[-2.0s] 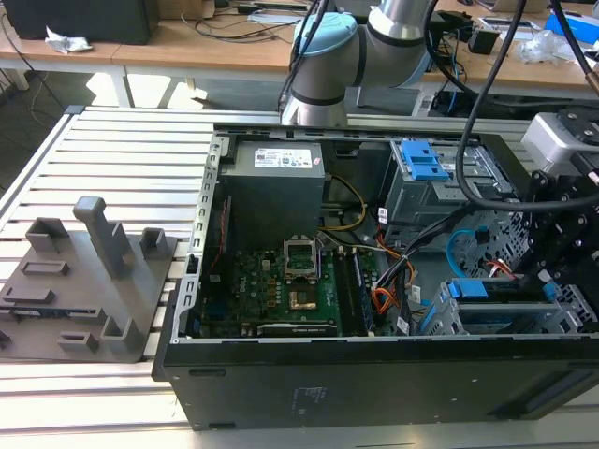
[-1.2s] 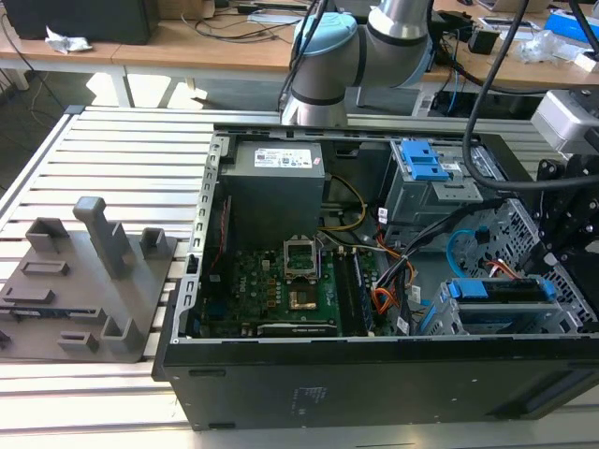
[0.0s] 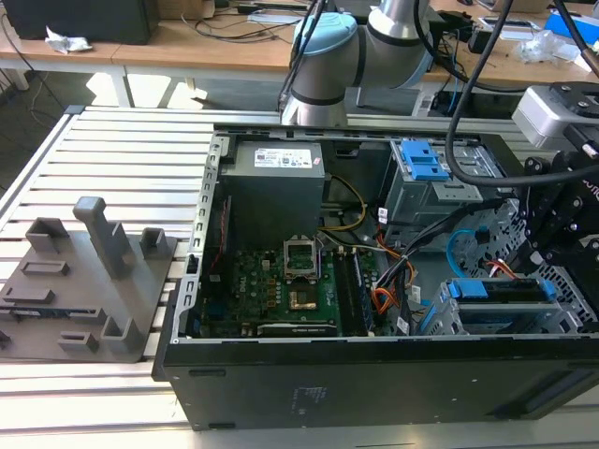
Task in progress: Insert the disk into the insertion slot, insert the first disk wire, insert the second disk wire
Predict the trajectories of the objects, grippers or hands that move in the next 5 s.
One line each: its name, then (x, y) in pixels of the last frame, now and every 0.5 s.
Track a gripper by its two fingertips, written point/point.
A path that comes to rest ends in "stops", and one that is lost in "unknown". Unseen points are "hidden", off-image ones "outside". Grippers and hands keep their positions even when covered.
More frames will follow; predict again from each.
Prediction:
gripper: (525, 263)/(525, 263) (525, 263)/(525, 263) (524, 263)/(525, 263) (522, 258)/(527, 268) (518, 251)/(530, 272) (506, 232)/(517, 251) (504, 229)/(515, 248) (503, 230)/(516, 248) (500, 227)/(514, 245) (495, 221)/(508, 238) (479, 223)/(492, 240)

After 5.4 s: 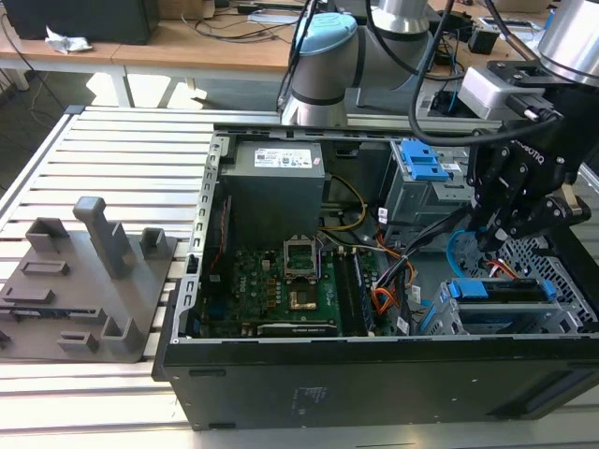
gripper: (478, 228)/(492, 245) (478, 229)/(491, 245) (483, 235)/(486, 239) (485, 239)/(489, 244) (492, 254)/(496, 259) (489, 250)/(493, 256) (489, 252)/(492, 257) (490, 252)/(492, 257) (490, 252)/(492, 257) (489, 255)/(491, 260) (488, 258)/(490, 263)

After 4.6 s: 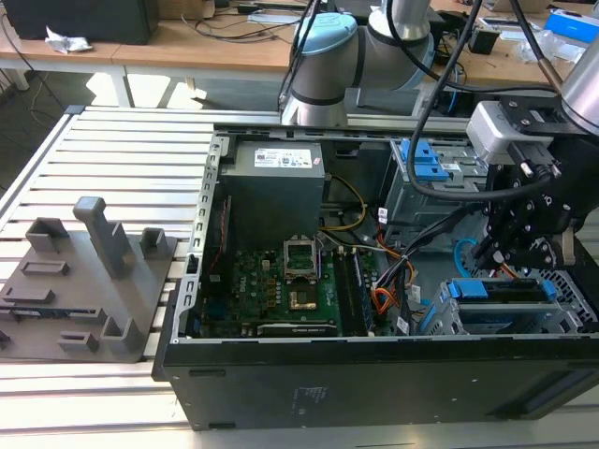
gripper: (488, 256)/(491, 261) (487, 259)/(490, 264) (491, 260)/(494, 265) (497, 267)/(499, 272) (503, 269)/(505, 275) (506, 272)/(509, 277) stops

